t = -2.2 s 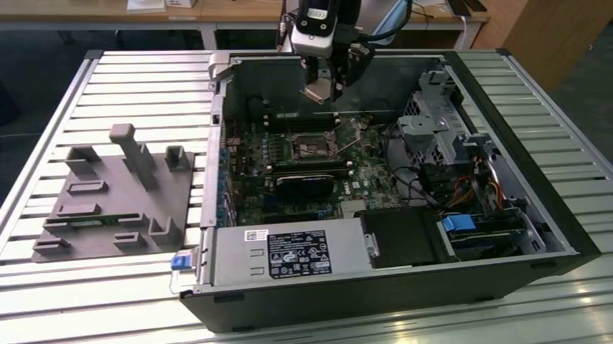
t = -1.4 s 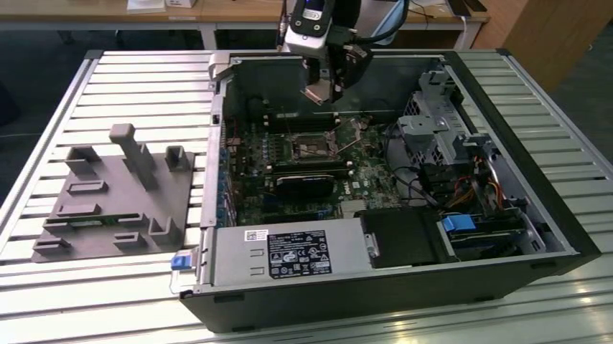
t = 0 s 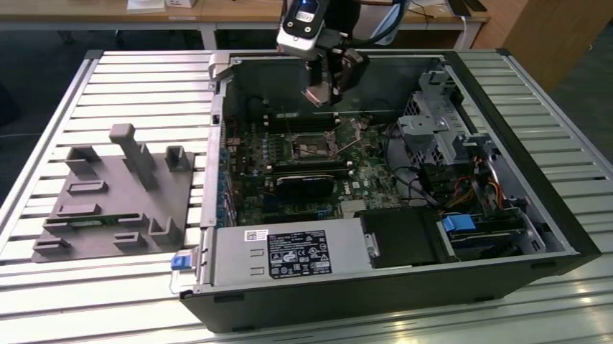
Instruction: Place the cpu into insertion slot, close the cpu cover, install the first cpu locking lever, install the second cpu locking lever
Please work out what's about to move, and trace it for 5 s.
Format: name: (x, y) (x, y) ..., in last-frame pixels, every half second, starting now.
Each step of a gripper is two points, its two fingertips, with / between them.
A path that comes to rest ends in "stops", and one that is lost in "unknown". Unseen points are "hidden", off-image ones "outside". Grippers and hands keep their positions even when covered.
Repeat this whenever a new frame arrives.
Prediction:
silver cpu chip: (319, 95) (319, 96) (319, 97) (319, 98) (319, 99) (319, 100) (319, 102) (318, 104) (318, 107) (317, 110) (317, 114)
gripper: (332, 111)/(316, 95) (331, 113)/(317, 96) (331, 114)/(318, 97) (330, 116)/(319, 99) (330, 118)/(320, 100) (329, 119)/(322, 101) (328, 121)/(322, 102) (326, 123)/(321, 104) (325, 125)/(321, 107) (325, 129)/(320, 111) (325, 133)/(320, 114)

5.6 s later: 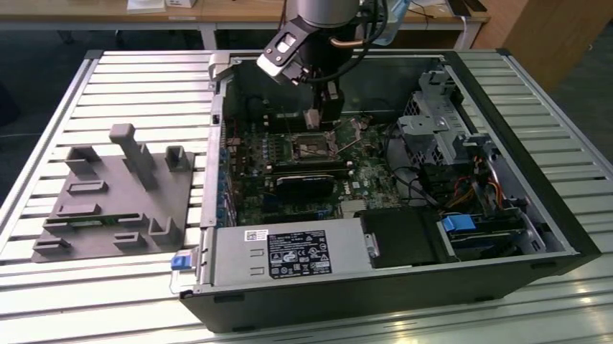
silver cpu chip: (316, 118) (316, 120) (316, 122) (316, 124) (315, 126) (315, 128) (315, 130) (314, 133) (314, 135) stops
gripper: (324, 136)/(320, 118) (324, 138)/(320, 120) (324, 141)/(319, 123) (323, 144)/(319, 126) (322, 144)/(318, 127) (322, 145)/(317, 127) (321, 147)/(317, 130) (320, 149)/(316, 132) (320, 151)/(316, 134) stops

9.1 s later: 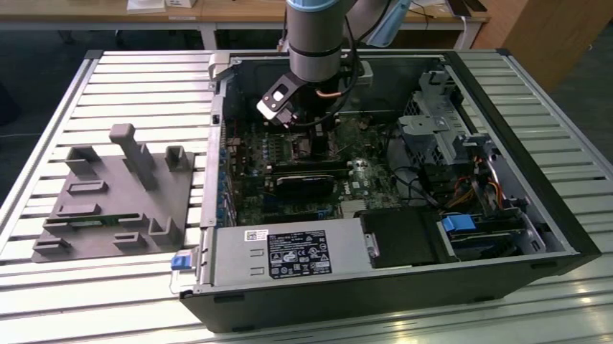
gripper: (315, 161)/(312, 142) (315, 161)/(312, 141) (315, 160)/(312, 141) (315, 160)/(312, 141) (315, 159)/(312, 140) (315, 157)/(312, 138) (315, 154)/(313, 138) (314, 150)/(313, 143) stops

